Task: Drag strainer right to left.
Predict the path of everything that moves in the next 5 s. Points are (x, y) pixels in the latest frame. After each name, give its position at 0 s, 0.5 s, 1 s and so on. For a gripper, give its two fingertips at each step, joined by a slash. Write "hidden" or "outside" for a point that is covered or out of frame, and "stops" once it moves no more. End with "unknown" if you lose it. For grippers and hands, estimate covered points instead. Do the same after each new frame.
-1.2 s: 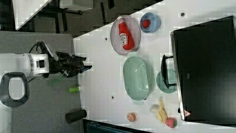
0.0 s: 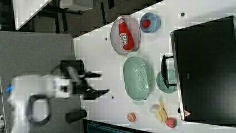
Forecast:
green oval strainer: (137, 78) (137, 78) (137, 78) (137, 78) (135, 78) (129, 78) (122, 78) (117, 78) (112, 77) (106, 77) (102, 78)
black robot gripper: (102, 75)/(110, 90) (118, 70)/(124, 84) (133, 65)/(137, 79) (135, 69)/(138, 83) (135, 72)/(137, 86) (128, 73)/(130, 86) (122, 73)/(124, 86) (117, 72)/(119, 85) (113, 72)/(114, 84) (106, 71)/(108, 83) (102, 72)/(103, 84)

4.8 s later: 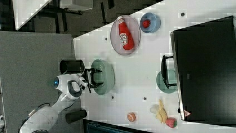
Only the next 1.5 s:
green oval strainer: (103, 77) (101, 78) (99, 79) (98, 80)
black robot gripper: (102, 71)/(104, 83) (102, 74)/(103, 86) (101, 76)/(101, 88) (100, 78)/(101, 89)

